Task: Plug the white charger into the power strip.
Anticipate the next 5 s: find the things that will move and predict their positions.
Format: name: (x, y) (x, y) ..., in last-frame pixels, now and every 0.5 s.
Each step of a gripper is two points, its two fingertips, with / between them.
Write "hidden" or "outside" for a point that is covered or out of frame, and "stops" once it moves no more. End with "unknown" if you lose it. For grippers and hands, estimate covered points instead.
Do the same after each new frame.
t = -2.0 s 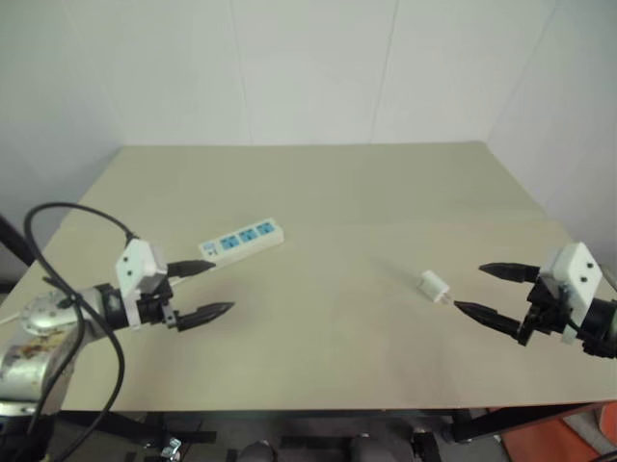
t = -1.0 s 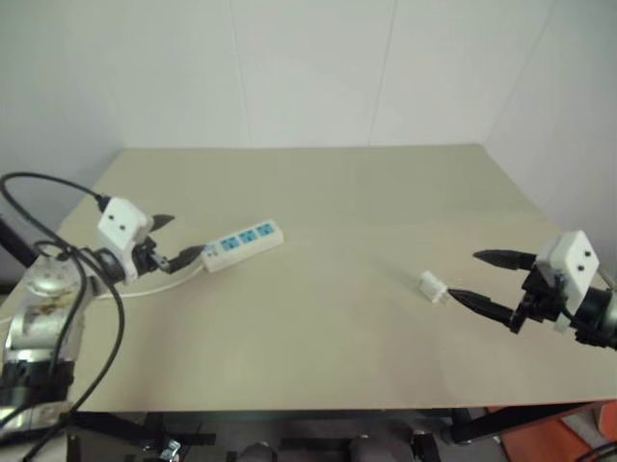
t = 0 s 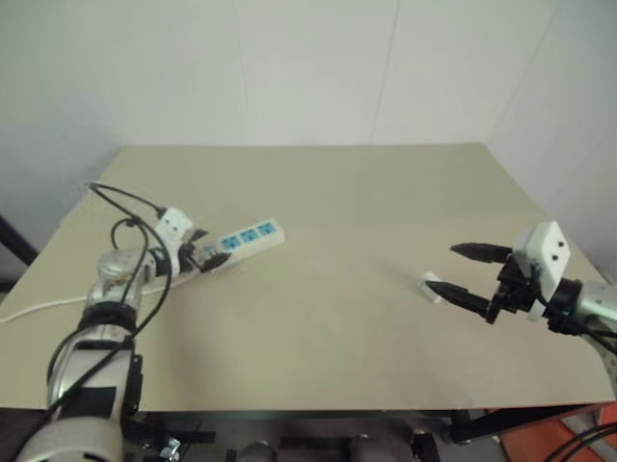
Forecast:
white power strip with blue sockets: (242, 244) (242, 244) (240, 238) (278, 249) (329, 292) (335, 308) (335, 307) (335, 307) (338, 307) (340, 308) (355, 320)
white charger: (434, 287) (434, 287) (436, 288) (443, 291) stops
left gripper: (208, 232)/(231, 254) (212, 239)/(235, 259) (212, 238)/(234, 255) (248, 246)/(265, 266) (299, 278)/(306, 310) (305, 292)/(310, 333) (299, 287)/(301, 325) (300, 292)/(304, 328) (308, 292)/(313, 327) (308, 293)/(316, 325) (321, 300)/(327, 335)
right gripper: (450, 247)/(424, 282) (452, 245)/(425, 280) (451, 247)/(424, 282) (451, 248)/(425, 282) (452, 248)/(425, 281) (454, 246)/(426, 280) (456, 246)/(429, 279) (457, 244)/(429, 278) (454, 242)/(427, 277) (454, 243)/(427, 276) (459, 238)/(438, 261)

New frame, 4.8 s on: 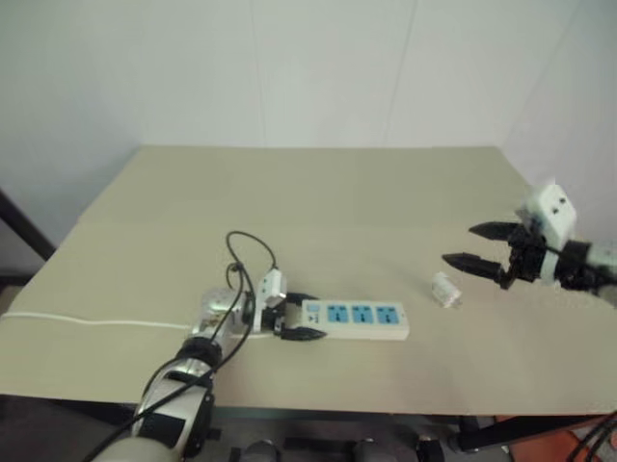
white power strip with blue sockets: (355, 320) (356, 321) (357, 321) (355, 320) (353, 320) (351, 319) (341, 315) (337, 315) (335, 318) stops
white charger: (445, 291) (441, 289) (437, 287) (434, 286) (431, 285) (417, 258) (373, 241) (321, 276) (310, 286) (312, 289) (313, 294)
left gripper: (320, 299)/(327, 334) (321, 300)/(328, 336) (322, 300)/(328, 337) (320, 300)/(328, 337) (319, 300)/(326, 337) (317, 300)/(324, 335) (307, 296)/(314, 330) (303, 296)/(310, 332) (302, 298)/(308, 334) stops
right gripper: (469, 229)/(442, 256) (445, 252)/(433, 269) (424, 268)/(421, 278) (413, 274)/(409, 285) (411, 278)/(408, 288) (399, 249)/(395, 256) (358, 229)/(354, 235) (309, 264)/(304, 277) (300, 273)/(295, 288) (302, 276)/(297, 291) (304, 281)/(299, 297)

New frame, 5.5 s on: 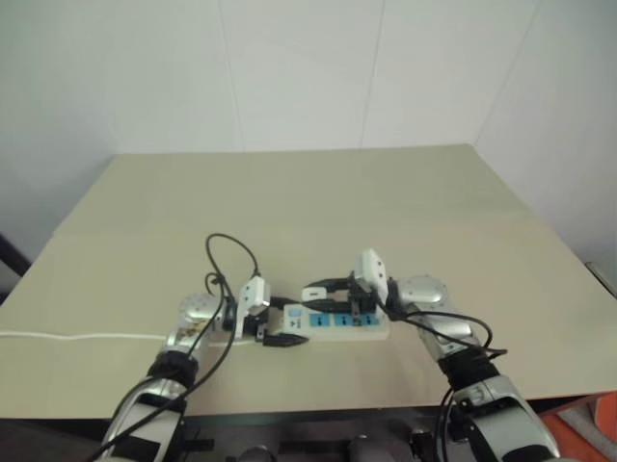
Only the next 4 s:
white power strip with blue sockets: (336, 322) (329, 324) (324, 327) (327, 328) (328, 328) stops
white charger: (315, 298) (308, 302) (303, 305) (310, 308) stops
left gripper: (302, 303)/(309, 340) (295, 305)/(303, 342) (290, 308)/(297, 345) (293, 310)/(300, 346) (294, 310)/(300, 346) (293, 310)/(300, 346) (279, 304)/(279, 346) (243, 291)/(243, 332) (217, 278)/(227, 317)
right gripper: (306, 286)/(301, 303) (299, 290)/(294, 308) (294, 294)/(289, 311) (302, 296)/(297, 314) (303, 295)/(299, 321) (302, 294)/(299, 328) (355, 285)/(350, 321) (428, 278)/(418, 314) (466, 277)/(450, 312)

